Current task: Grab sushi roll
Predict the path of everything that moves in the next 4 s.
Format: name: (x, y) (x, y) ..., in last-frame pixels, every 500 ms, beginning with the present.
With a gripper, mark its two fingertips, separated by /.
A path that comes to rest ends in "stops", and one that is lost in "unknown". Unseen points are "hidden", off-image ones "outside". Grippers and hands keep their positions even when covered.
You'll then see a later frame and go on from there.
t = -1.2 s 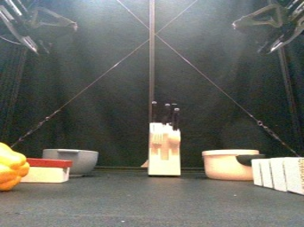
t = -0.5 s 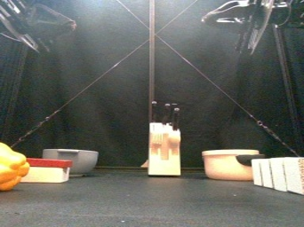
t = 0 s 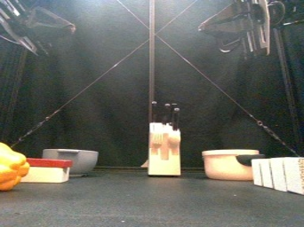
white segmented toy sushi roll: (284, 175) (284, 175) (284, 175) (284, 175) (284, 175) (284, 175) (283, 175) (282, 174) (280, 163)
left gripper: (75, 28)/(73, 31) (75, 30)/(74, 33) (75, 33)/(73, 36) (75, 35)/(74, 38) (75, 36)/(74, 39) (74, 38)/(73, 40) stops
right gripper: (199, 28)/(200, 31) (201, 65)/(204, 66) (235, 86)/(238, 86) (263, 93)/(267, 93) (284, 125)/(292, 125) (272, 142)/(298, 145) (264, 161)/(296, 162) (267, 172)/(294, 173) (263, 164)/(290, 164)

